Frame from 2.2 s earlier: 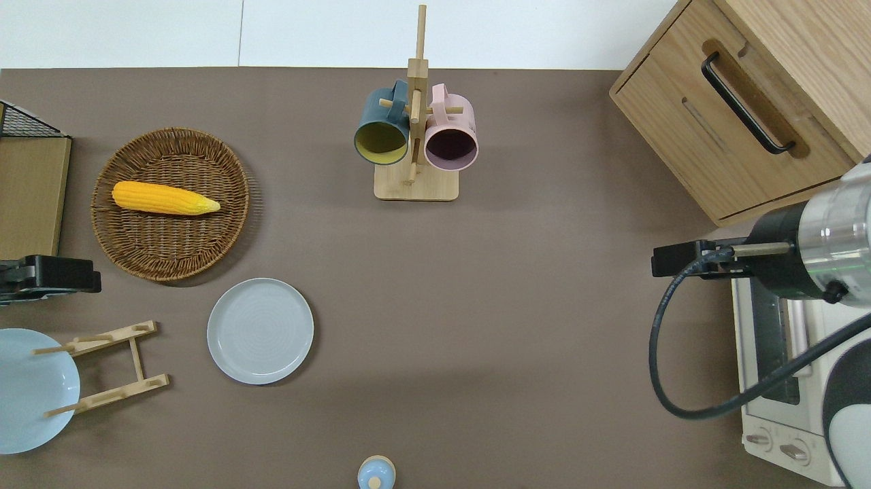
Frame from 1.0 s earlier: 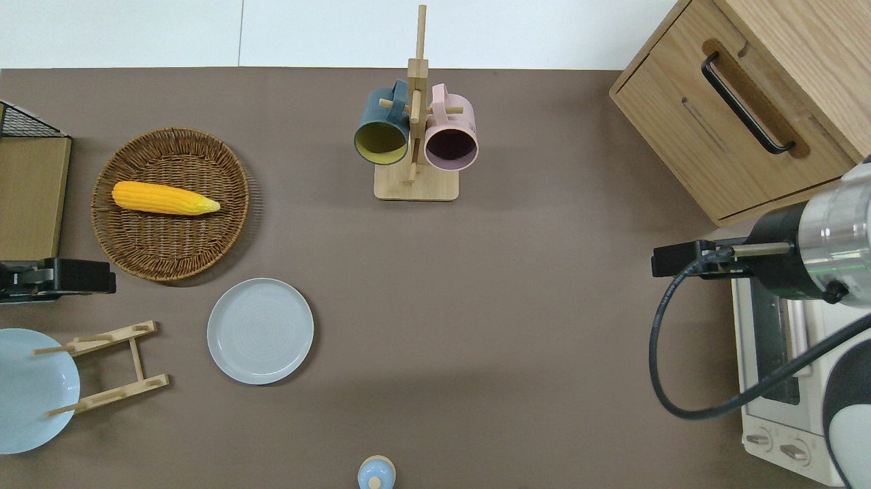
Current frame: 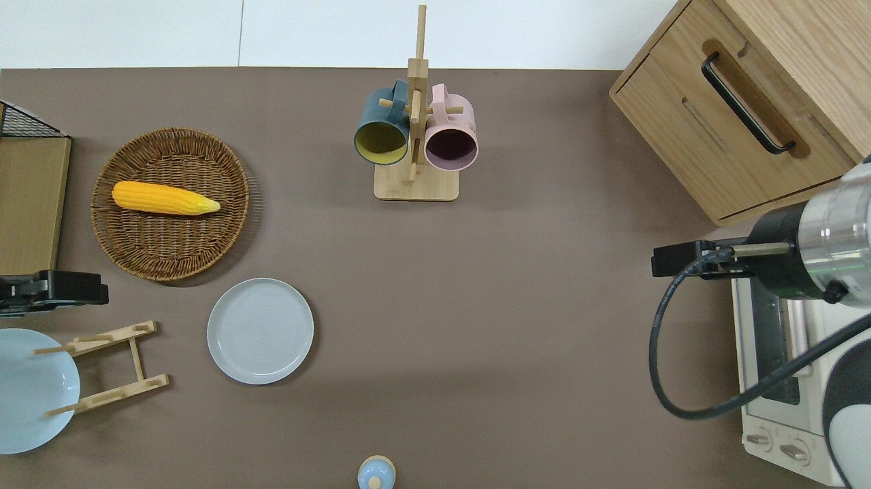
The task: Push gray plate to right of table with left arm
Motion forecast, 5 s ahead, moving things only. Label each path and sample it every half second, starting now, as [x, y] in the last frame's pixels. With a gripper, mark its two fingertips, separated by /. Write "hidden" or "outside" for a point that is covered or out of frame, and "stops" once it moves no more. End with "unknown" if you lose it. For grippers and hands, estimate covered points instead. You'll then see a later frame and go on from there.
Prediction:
gray plate: [260, 330] [260, 330] [260, 330] [260, 330] [260, 330] [260, 330] [260, 330] [262, 334] [280, 338] [317, 343] [360, 347]
robot's left gripper: [104, 296]/[26, 308] [139, 307]/[68, 314] [177, 321]/[115, 327] [200, 333]/[146, 339] [224, 341]/[176, 348] [232, 341]/[188, 348] [225, 346]/[204, 349] [218, 347]/[215, 347] [232, 346]/[230, 346] [274, 350]/[272, 350] [313, 355]/[312, 356]

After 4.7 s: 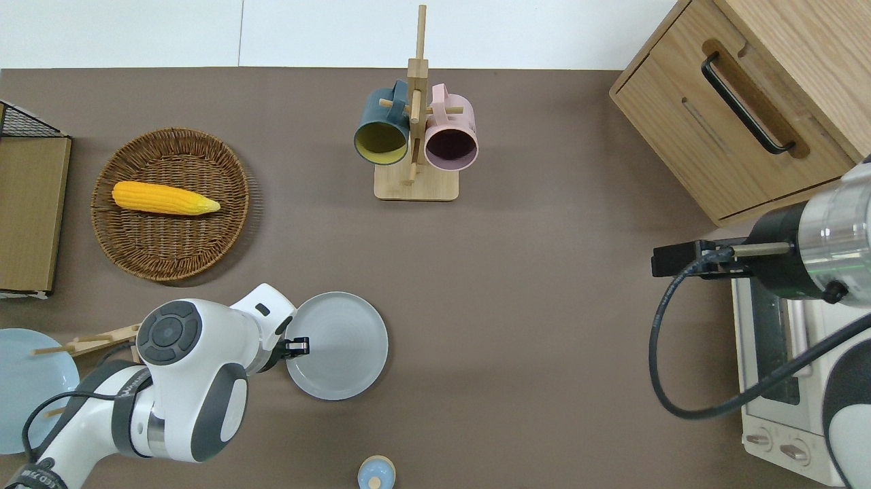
gray plate: [336, 345] [380, 350] [409, 350] [441, 348] [473, 344] [494, 340] [508, 336] [518, 332] [525, 329] stops
robot's left gripper: [291, 353]/[289, 353] [334, 358]/[332, 358] [361, 361]/[359, 361] [395, 358]/[393, 359] [427, 357]/[426, 358] [451, 354]/[449, 354] [465, 352]/[464, 353] [480, 347]/[478, 347] [489, 336]/[457, 348] [471, 324]/[422, 332] [413, 298]/[359, 306]

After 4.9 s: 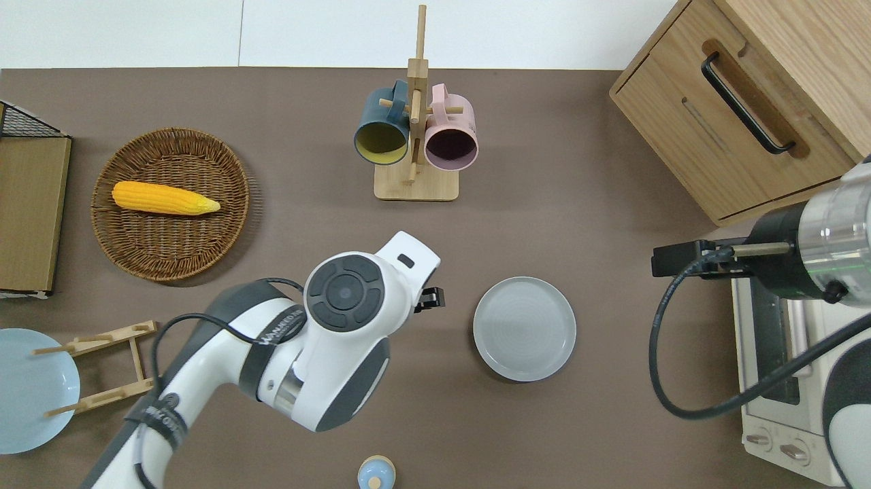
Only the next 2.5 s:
robot's left gripper: [422, 302]/[370, 309] [355, 286]/[299, 294] [280, 274]/[222, 280] [196, 277]/[130, 282] [152, 279]/[75, 285] [133, 291]/[52, 300]

